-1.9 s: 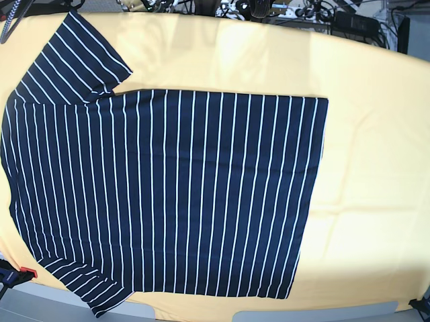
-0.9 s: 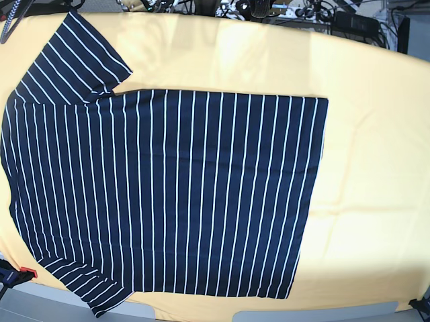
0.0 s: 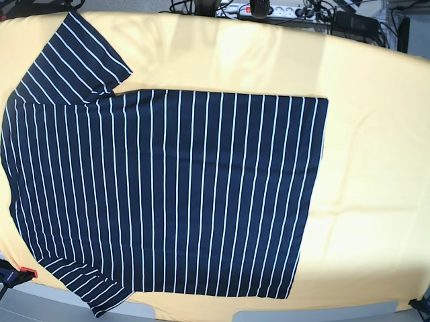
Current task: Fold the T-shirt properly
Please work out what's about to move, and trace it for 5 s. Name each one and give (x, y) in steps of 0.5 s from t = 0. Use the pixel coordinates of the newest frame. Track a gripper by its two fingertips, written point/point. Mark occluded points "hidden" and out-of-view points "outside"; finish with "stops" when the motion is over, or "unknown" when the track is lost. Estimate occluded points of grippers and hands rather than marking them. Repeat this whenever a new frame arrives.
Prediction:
navy striped T-shirt: (155, 183) (155, 183) (155, 183) (155, 183) (155, 183) (155, 183) (155, 183) (155, 185) (155, 187) (155, 187) (159, 170)
robot's left gripper: outside outside outside (328, 28)/(328, 28) (326, 82)/(326, 82) (328, 100)/(322, 74) (325, 113)/(321, 87) (309, 113)/(309, 111) (314, 124)/(314, 122) (314, 124)/(314, 122) (327, 101)/(328, 99)
robot's right gripper: outside outside outside (66, 33)/(65, 33) (61, 79)/(60, 80) (70, 75)/(69, 76) (70, 76)/(69, 76) (99, 51)/(88, 61) (104, 39)/(87, 57) (62, 59)/(61, 60) (60, 29)/(59, 30)

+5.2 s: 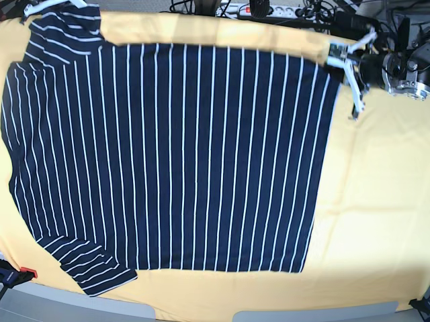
navy striped T-shirt: (162, 154) (163, 149) (159, 155) (158, 171) (157, 183) (156, 187) stops
robot's left gripper: (324, 68)/(325, 66) (327, 58)/(328, 56) (314, 90)/(314, 89) (310, 139)/(310, 137) (308, 158)/(308, 157) (308, 172)/(308, 171) (309, 179)/(306, 166) (314, 174)/(310, 148) (321, 178)/(317, 152) (324, 158)/(324, 132) (315, 147)/(317, 121)
robot's right gripper: (55, 6)/(54, 7) (45, 23)/(44, 24) (53, 71)/(51, 73) (60, 124)/(58, 125) (46, 161)/(45, 162) (53, 177)/(52, 178) (53, 179)/(52, 180) (53, 191)/(33, 204) (43, 180)/(25, 194) (30, 175)/(12, 189) (19, 171)/(2, 183)

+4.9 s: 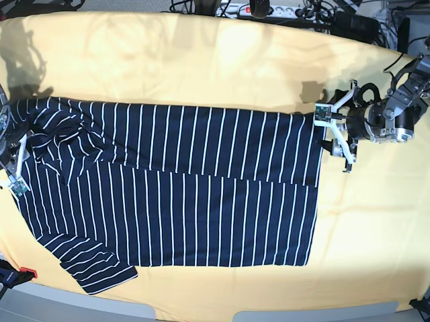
navy striped T-shirt: (156, 187) (156, 187) (156, 187) (156, 187) (156, 188) (157, 189) (159, 185) (161, 166) (162, 140) (162, 134) (162, 131)
robot's left gripper: (317, 147)/(319, 121) (311, 140)/(315, 116) (307, 137)/(307, 136) (308, 137)/(308, 135) (313, 137)/(313, 135) (313, 137)/(313, 135) (324, 126)/(324, 124) (332, 115)/(333, 113) (340, 71)/(340, 69) (348, 94)/(355, 71) (361, 157)/(358, 130)
robot's right gripper: (21, 174)/(4, 186) (16, 169)/outside outside (18, 107)/(3, 120) (15, 95)/outside (6, 124)/(4, 125) (7, 100)/(5, 102) outside outside outside outside

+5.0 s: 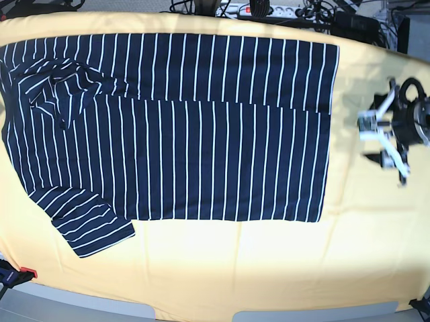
navy striped T-shirt: (162, 131) (162, 131) (162, 131) (162, 132) (162, 132) (164, 135) (166, 137) (166, 137) (166, 137) (167, 143) (168, 148)
robot's left gripper: (361, 157)/(358, 130) (376, 230)/(360, 213) (359, 215)/(347, 217) (319, 217)/(305, 219) (301, 213)/(297, 214) (308, 225)/(308, 225) (309, 229)/(308, 229) (308, 227)/(308, 227) (307, 226)/(307, 226) (311, 242)/(311, 242) (301, 243)/(300, 243)
robot's right gripper: outside outside outside outside outside (33, 200)/(16, 205) (43, 204)/(27, 203) (48, 197)/(32, 197) (36, 200)/(31, 200) (36, 204)/(35, 204) (36, 216)/(35, 216)

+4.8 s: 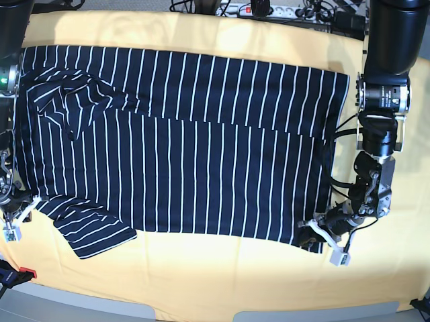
navy striped T-shirt: (168, 148) (168, 148) (168, 148) (168, 148) (168, 148) (168, 148) (168, 147) (168, 142) (168, 134) (168, 129) (165, 122)
robot's left gripper: (305, 245)/(304, 245) (301, 242)/(300, 242) (300, 235)/(299, 235) (299, 233)/(299, 233) (293, 233)/(292, 233) (289, 242)/(289, 242) (311, 242)/(311, 242) (302, 244)/(301, 244) (312, 218)/(312, 218) (323, 208)/(323, 208) (332, 184)/(332, 183)
robot's right gripper: (31, 221)/(30, 221) (48, 202)/(30, 202) (40, 203)/(40, 203) (46, 204)/(45, 204) (44, 211)/(44, 211) (35, 208)/(35, 208) (29, 204)/(28, 204) (30, 195)/(29, 195) (26, 190)/(26, 190) (23, 174)/(22, 174) (25, 168)/(24, 168)

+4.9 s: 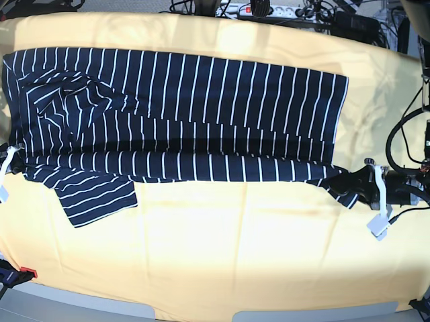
navy striped T-shirt: (166, 123) (161, 117) (161, 116) (161, 116) (161, 116) (161, 116) (161, 116) (162, 114) (167, 109) (168, 107) (169, 105)
robot's left gripper: (332, 188)/(332, 187) (324, 150)/(324, 149) (319, 132)/(314, 122) (330, 140)/(319, 125) (339, 141)/(326, 127) (338, 144)/(325, 130) (337, 146)/(324, 132) (337, 145)/(324, 131) (337, 145)/(324, 131) (346, 147)/(333, 133) (369, 148)/(356, 134)
robot's right gripper: (24, 170)/(23, 170) (23, 166)/(23, 167) (30, 171)/(22, 175) (69, 194)/(50, 201) (76, 193)/(55, 195) (88, 204)/(80, 205) (83, 206)/(82, 207) (88, 158)/(88, 159) (77, 119)/(76, 120) (70, 90)/(69, 91) (59, 85)/(59, 86)

